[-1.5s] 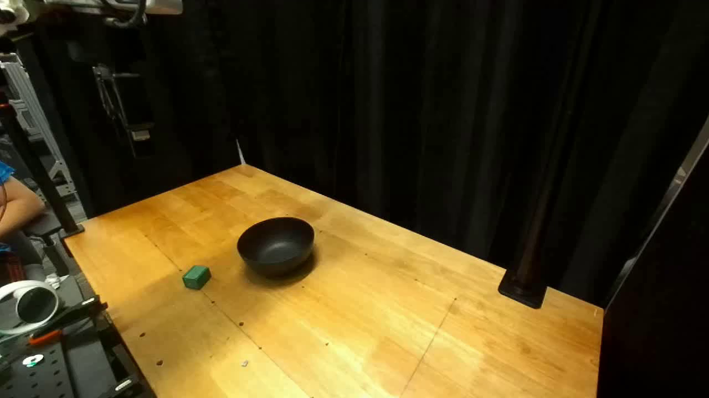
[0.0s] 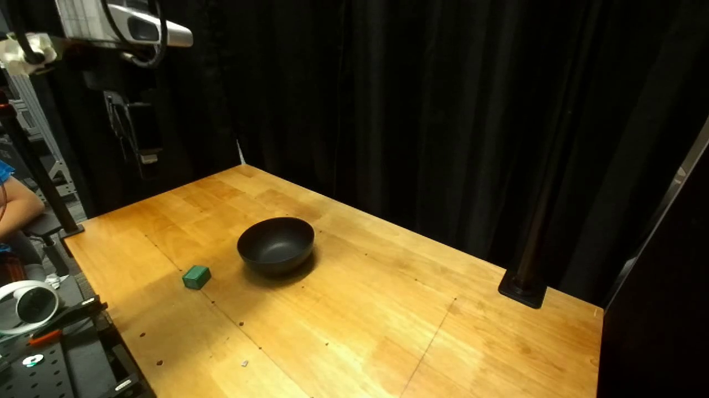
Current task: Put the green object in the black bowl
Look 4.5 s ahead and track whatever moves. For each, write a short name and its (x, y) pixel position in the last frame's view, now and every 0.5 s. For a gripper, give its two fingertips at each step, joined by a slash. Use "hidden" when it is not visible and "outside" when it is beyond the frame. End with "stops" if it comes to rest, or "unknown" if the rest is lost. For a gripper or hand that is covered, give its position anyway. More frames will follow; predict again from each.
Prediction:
green block: (196, 277) (196, 277) (196, 277) (193, 277) (186, 274) (188, 269) (194, 264) (230, 261) (265, 257) (289, 255)
gripper: (153, 177)/(136, 162) (188, 228)/(169, 210) (210, 269)/(193, 249) (205, 292)/(190, 270) (198, 293)/(184, 271) (196, 287)/(189, 277) (201, 268)/(197, 260) (228, 217)/(224, 211) (249, 202)/(241, 190) (225, 201)/(216, 183)

